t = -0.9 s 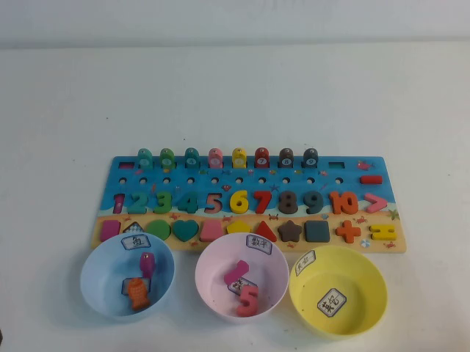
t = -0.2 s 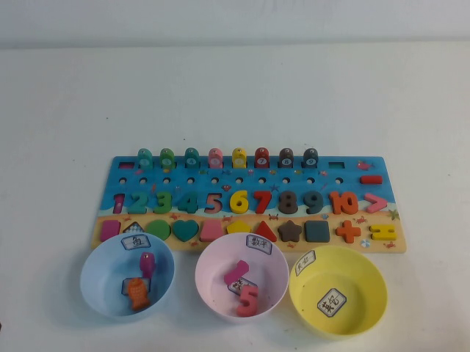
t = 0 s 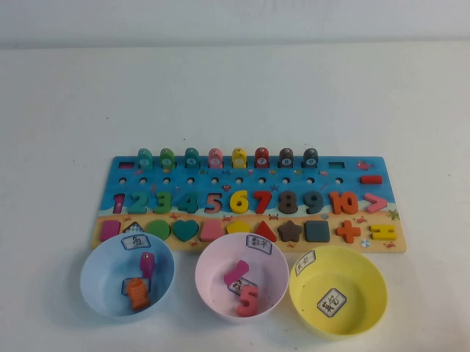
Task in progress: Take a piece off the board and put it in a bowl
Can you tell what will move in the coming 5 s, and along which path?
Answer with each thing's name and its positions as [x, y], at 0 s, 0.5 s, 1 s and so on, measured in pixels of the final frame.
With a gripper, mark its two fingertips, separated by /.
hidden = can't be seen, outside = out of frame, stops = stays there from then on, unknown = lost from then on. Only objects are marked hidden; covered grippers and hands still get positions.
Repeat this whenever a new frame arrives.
green fish piece: [167, 158] [167, 158] [167, 158] [167, 158] [167, 158] [167, 158] [167, 158] [167, 158] [168, 158] [169, 158] [170, 146]
robot's left gripper: outside outside outside [76, 136]/[76, 136] [162, 122]/[162, 122] [156, 138]/[175, 144] [152, 145]/[175, 151] [155, 148]/[176, 152] [159, 158]/[180, 161] [165, 156]/[176, 158] [164, 142]/[176, 144]

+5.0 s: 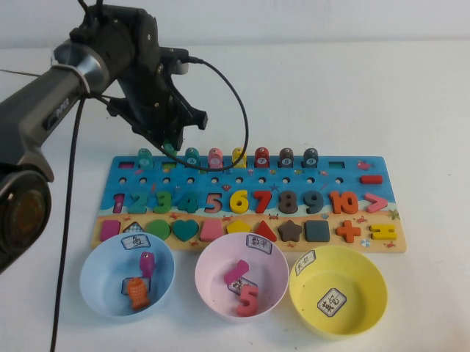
green fish piece: [170, 146] [156, 121] hidden hidden hidden hidden [115, 290] stops
robot's left gripper: [164, 142]/[176, 144] [149, 115]/[162, 119] [123, 264]/[137, 270] [119, 284]/[135, 291] [119, 262]/[126, 265] [47, 325]/[47, 325] [23, 312]/[24, 312] [7, 315]/[7, 315] [7, 338]/[7, 338] [8, 339]/[8, 339] unknown

